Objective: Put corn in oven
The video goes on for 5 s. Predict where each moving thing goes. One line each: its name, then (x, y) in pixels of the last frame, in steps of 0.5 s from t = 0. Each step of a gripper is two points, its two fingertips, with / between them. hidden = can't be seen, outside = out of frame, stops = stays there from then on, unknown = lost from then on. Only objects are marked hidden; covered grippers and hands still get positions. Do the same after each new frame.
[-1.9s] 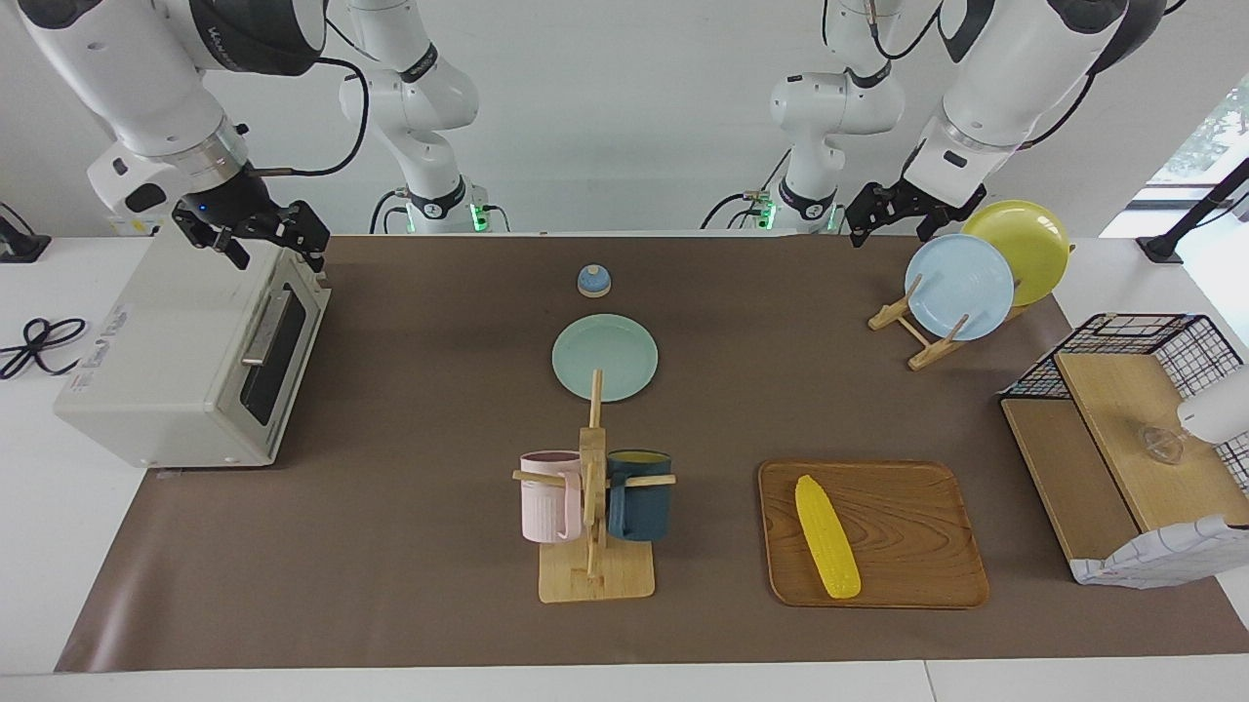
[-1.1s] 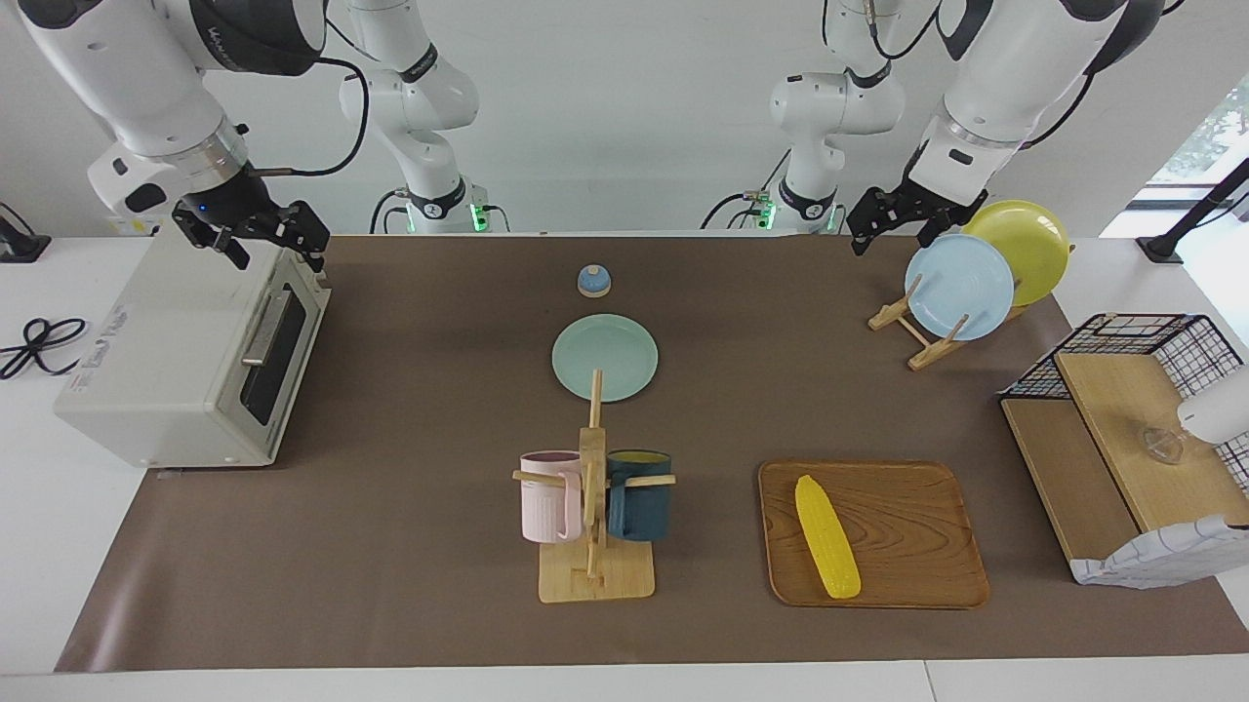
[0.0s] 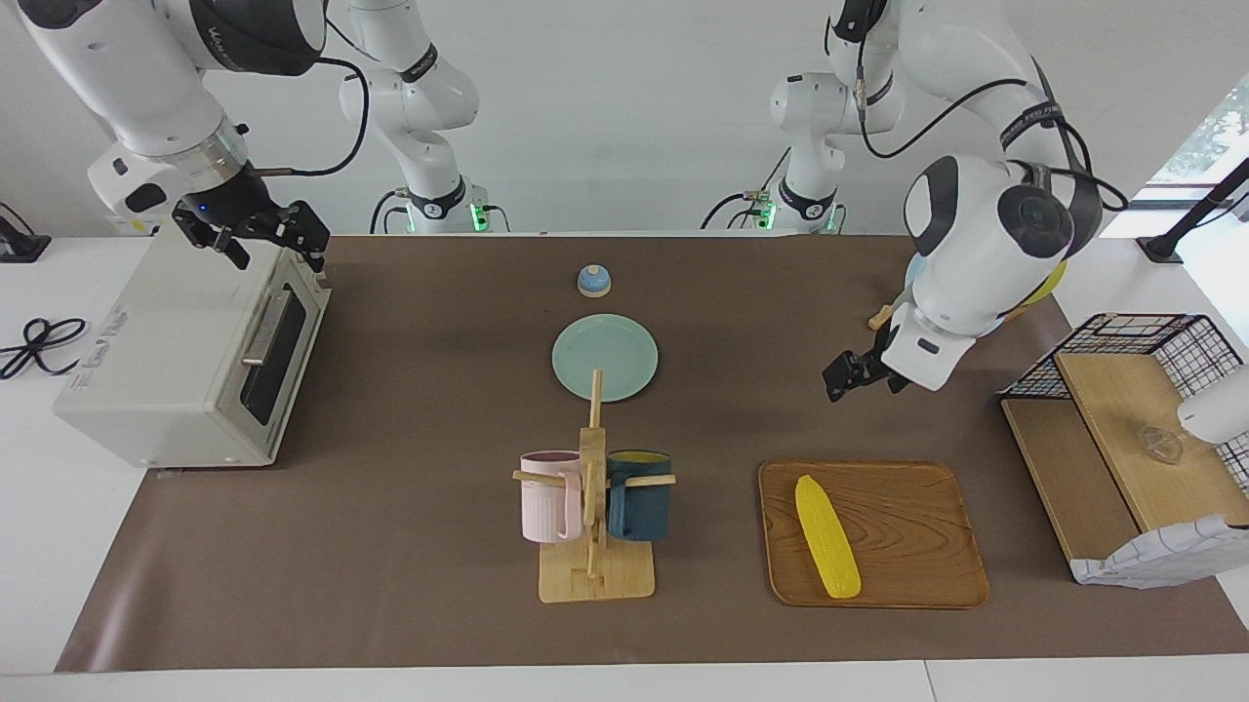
yellow corn cob: (827, 536) (827, 536) (827, 536) (827, 536) (828, 536) (829, 536) (832, 535) (835, 534) (837, 530) (811, 456) (715, 366)
robot's left gripper: (829, 440)/(884, 431) (817, 489)/(873, 482) (821, 507)/(878, 501) (814, 525)/(870, 519) (818, 543)/(872, 535) (819, 545)/(869, 538) (825, 546)/(867, 540) (827, 547)/(860, 542) (829, 545)/(861, 540) (818, 466)/(852, 458) (682, 352)/(713, 344)

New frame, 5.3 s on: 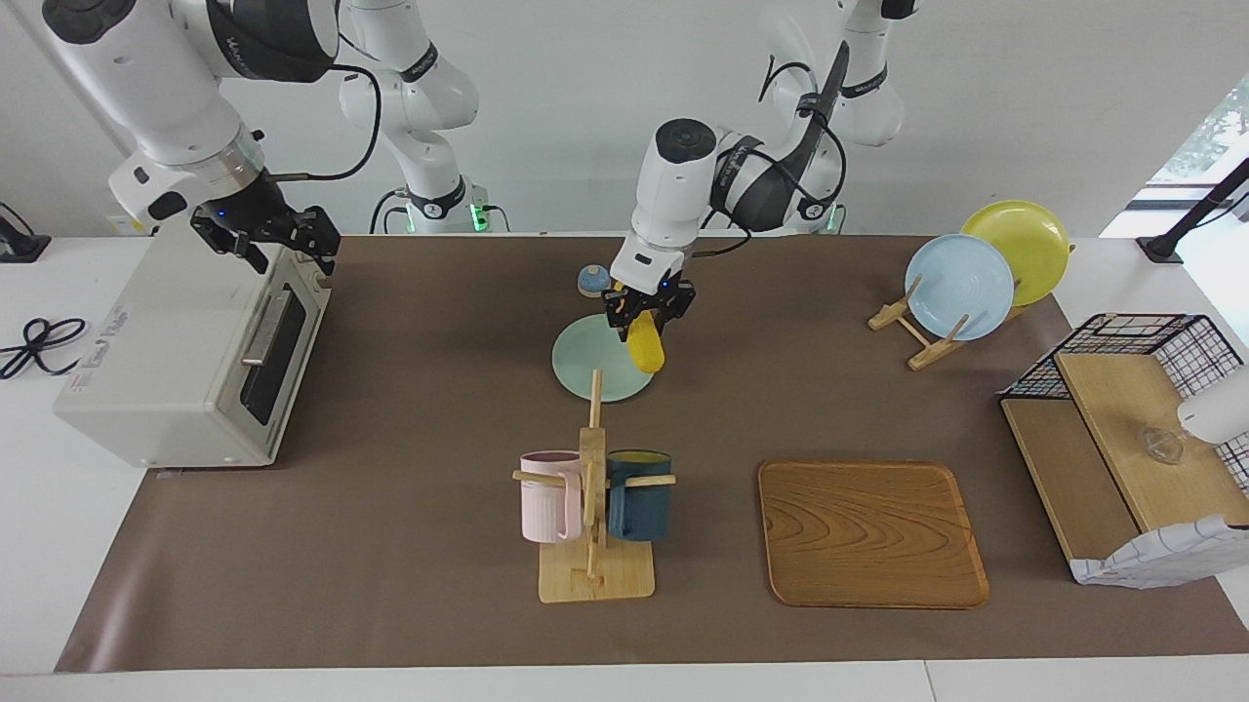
yellow corn cob: (642, 330) (626, 334) (607, 348) stops
oven door with glass window: (277, 357) (277, 357) (277, 357) (277, 357) (277, 357) (284, 358) (307, 365) (329, 374) (338, 383) stops
robot's left gripper: (632, 341)/(663, 335) (598, 341)/(628, 338) (587, 357)/(616, 355) (587, 357)/(615, 355) (581, 355)/(629, 351) (671, 377)/(719, 364) (798, 358)/(850, 343) (865, 315)/(919, 303) (854, 271)/(911, 262) (868, 272)/(928, 264) (865, 276)/(925, 269)
robot's right gripper: (258, 265)/(325, 267) (298, 297)/(309, 298) (285, 308)/(286, 308) (267, 315)/(268, 315) (265, 321)/(265, 322) (278, 325)/(278, 325) (348, 349)/(349, 349) (381, 378)/(382, 378) (394, 395)/(395, 395) (405, 398)/(405, 398) (461, 391)/(482, 392)

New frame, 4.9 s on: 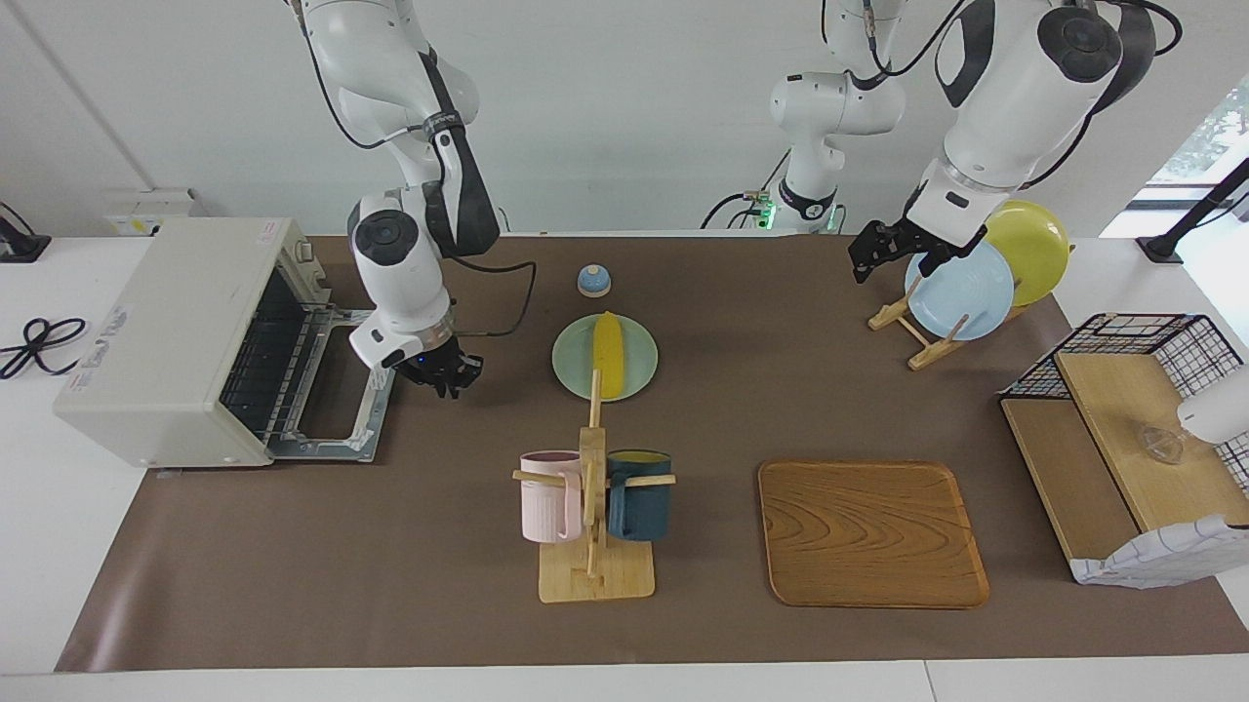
yellow corn cob: (607, 355) (607, 355) (607, 355) (607, 355) (606, 356) (584, 361) (500, 363) (400, 366) (304, 365) (273, 362) (260, 358)
light green plate: (605, 357) (605, 357) (605, 357) (605, 357) (603, 360) (585, 361) (501, 362) (405, 363) (320, 359) (288, 356) (265, 354)
robot's right gripper: (440, 395)/(448, 395) (515, 364)/(569, 363) (642, 365)/(695, 369) (641, 376)/(678, 379) (645, 373)/(661, 374) (641, 365)/(643, 366) (575, 365)/(576, 365) (431, 362)/(433, 362) (374, 358)/(375, 358) (344, 355)/(345, 355) (317, 357)/(323, 357)

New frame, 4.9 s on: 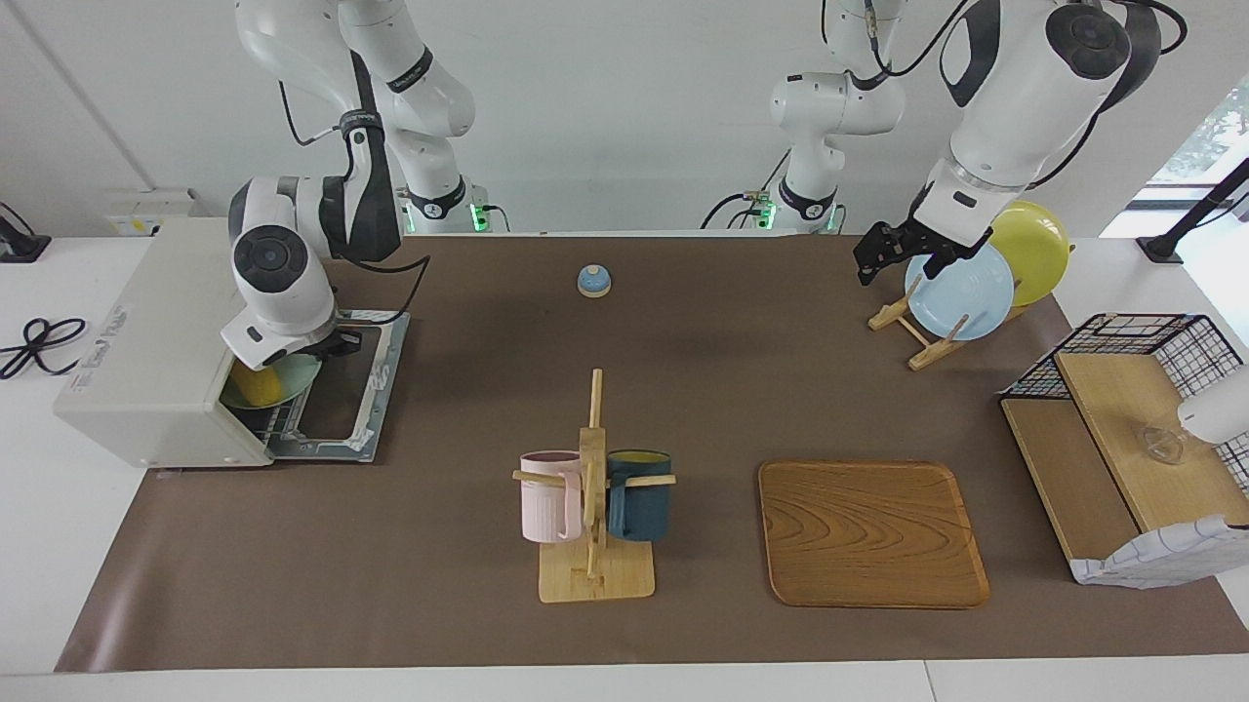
yellow corn cob: (252, 361) (283, 350) (286, 349) (287, 349) (287, 349) (287, 349) (280, 347) (260, 346) hidden hidden hidden
oven door with glass window: (340, 384) (340, 384) (340, 384) (340, 384) (340, 384) (340, 384) (336, 379) (315, 368) (283, 358) stops
robot's right gripper: (320, 356)/(321, 356) (314, 358)/(333, 360) (329, 356)/(354, 357) (400, 387)/(400, 387) (412, 397)/(413, 397) (403, 394)/(403, 394) (393, 388)/(393, 388) (359, 358)/(359, 358) (268, 326)/(268, 326) (257, 319)/(274, 320) (270, 283)/(306, 283)

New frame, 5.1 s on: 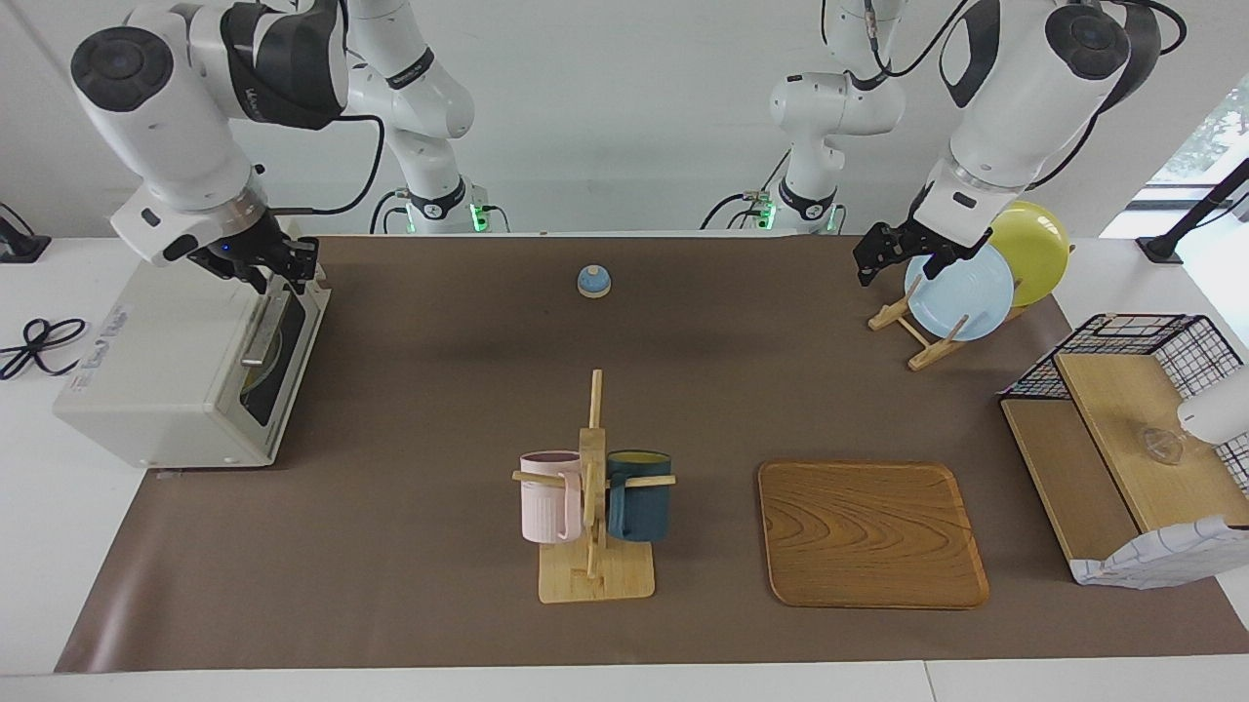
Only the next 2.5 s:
robot's right gripper: (269, 280)/(317, 279) (251, 279)/(324, 278) (264, 274)/(338, 272) (260, 270)/(334, 269) (249, 246)/(321, 246) (231, 252)/(302, 253)

